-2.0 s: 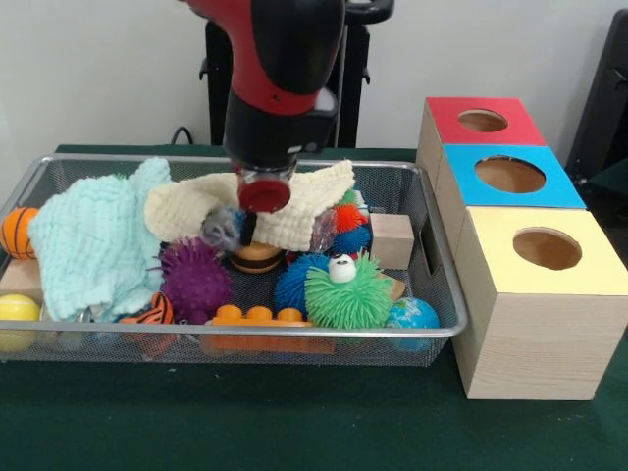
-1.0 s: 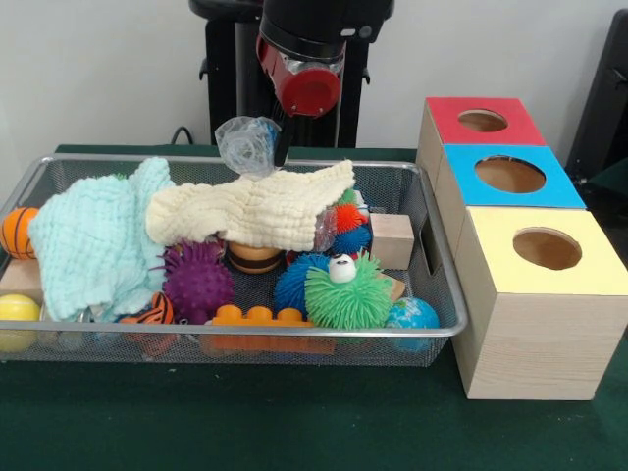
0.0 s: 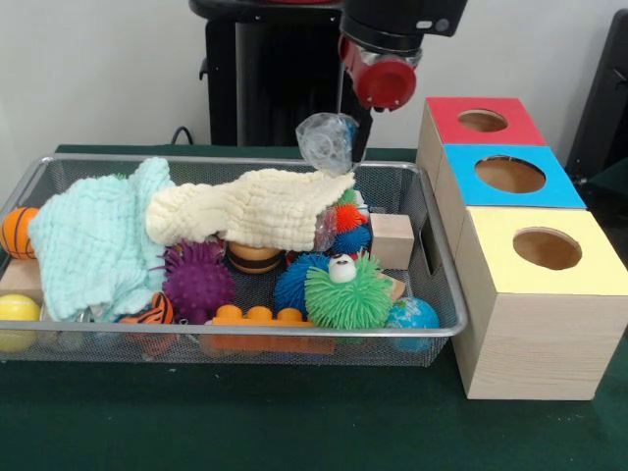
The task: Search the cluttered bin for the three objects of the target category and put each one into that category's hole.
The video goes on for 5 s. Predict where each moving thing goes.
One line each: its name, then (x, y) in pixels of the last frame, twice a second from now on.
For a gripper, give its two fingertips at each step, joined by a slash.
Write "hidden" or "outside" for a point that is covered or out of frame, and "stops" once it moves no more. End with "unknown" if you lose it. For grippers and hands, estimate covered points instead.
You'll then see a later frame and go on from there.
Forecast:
crushed clear plastic bottle: (329, 142) (359, 142) (376, 141) (408, 135) (445, 129) (456, 129) (473, 137) (505, 152) (512, 160) (509, 162) (507, 162)
gripper: (351, 149)/(349, 145) (382, 148)/(380, 144) (396, 147)/(395, 143) (431, 142)/(430, 138) (466, 137)/(466, 133) (471, 137)/(471, 134) (492, 145)/(492, 141) (525, 164)/(525, 161) (533, 172)/(534, 169) (522, 170)/(523, 167) (524, 170)/(525, 167)

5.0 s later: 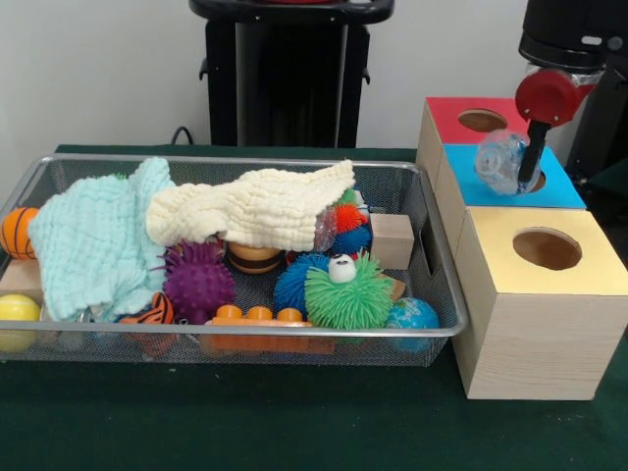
crushed clear plastic bottle: (506, 162) (515, 159) (523, 156) (506, 155) (495, 153) (495, 152) (496, 152) (496, 153) (503, 162) (507, 174) (506, 180)
gripper: (523, 170)/(524, 167) (532, 168)/(533, 164) (542, 164)/(543, 161) (521, 164)/(522, 162) (510, 159)/(511, 156) (510, 160)/(511, 157) (510, 159)/(511, 156) (510, 160)/(511, 157) (514, 170)/(515, 167) (522, 187)/(523, 184) (515, 196)/(517, 179)

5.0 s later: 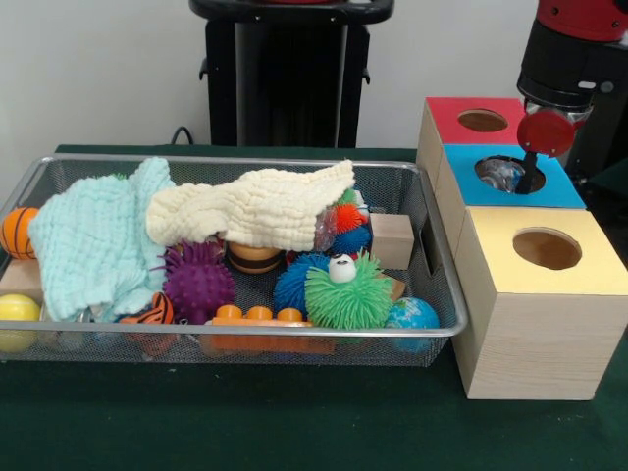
crushed clear plastic bottle: (506, 180) (506, 179) (506, 178) (508, 174) (514, 164) (527, 155) (527, 156) (523, 158) (510, 157) (493, 151) (489, 149)
gripper: (515, 197)/(517, 180) (516, 195)/(518, 178) (517, 190)/(518, 173) (521, 183)/(522, 166) (531, 171)/(532, 155) (546, 157)/(547, 140) (547, 156)/(548, 139) (543, 156)/(544, 140) (521, 154)/(524, 138) (500, 154)/(505, 139) (500, 156)/(505, 141)

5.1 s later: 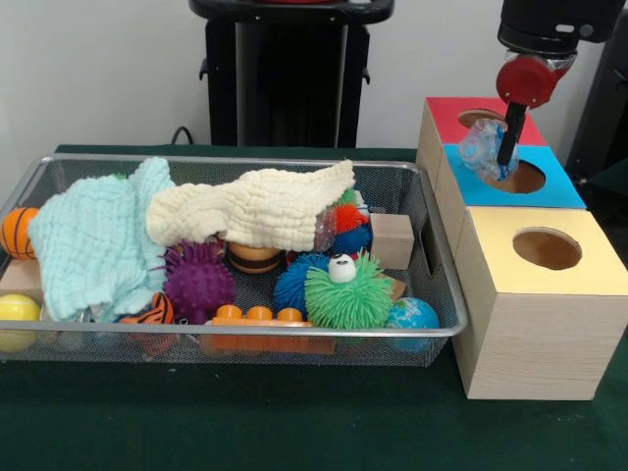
crushed clear plastic bottle: (490, 149) (498, 148) (501, 148) (501, 148) (503, 159) (506, 174) hidden hidden hidden hidden hidden
gripper: (501, 155)/(506, 140) (514, 153)/(517, 138) (514, 154)/(517, 139) (514, 155)/(517, 140) (519, 163)/(521, 148) (524, 172)/(526, 157) (522, 173)/(524, 157) (522, 169)/(524, 154) (454, 126)/(458, 109) (265, 104)/(277, 88) (155, 165)/(164, 151)

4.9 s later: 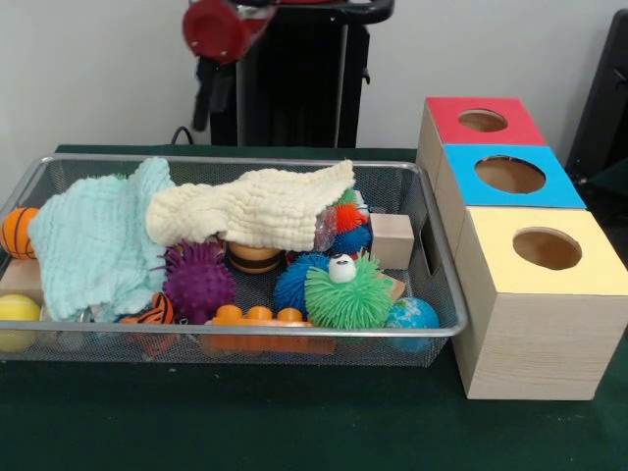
gripper: (188, 128)/(200, 113) (152, 207)/(156, 192) (170, 248)/(170, 232) (89, 227)/(92, 210) outside (71, 292)/(65, 271) (153, 308)/(138, 288) (122, 308)/(110, 287) (108, 313)/(99, 291) (120, 309)/(109, 287) (105, 291)/(96, 270)

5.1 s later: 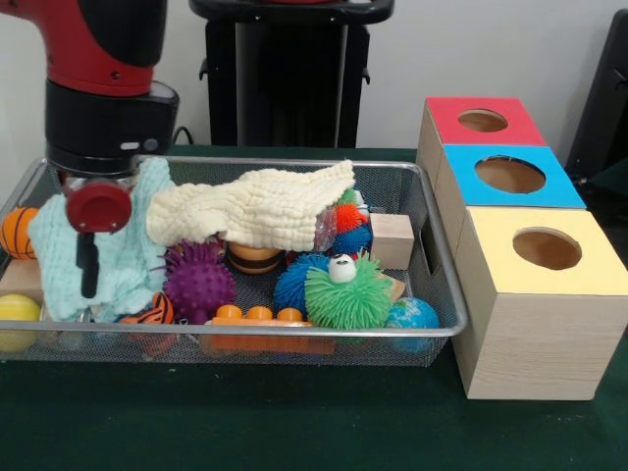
orange tiger-striped ball: (146, 322) (146, 322) (150, 322) (158, 324) (158, 324) (159, 324) (163, 325) (163, 325) (164, 325) stops
gripper: (86, 289)/(79, 267) (19, 290)/(19, 268) (33, 305)/(32, 283) (66, 318)/(63, 296) (66, 318)/(62, 296) (67, 318)/(63, 296) (78, 317)/(72, 296) (80, 317)/(73, 296) (80, 317)/(74, 296) (79, 308)/(79, 308) (93, 314)/(93, 314)

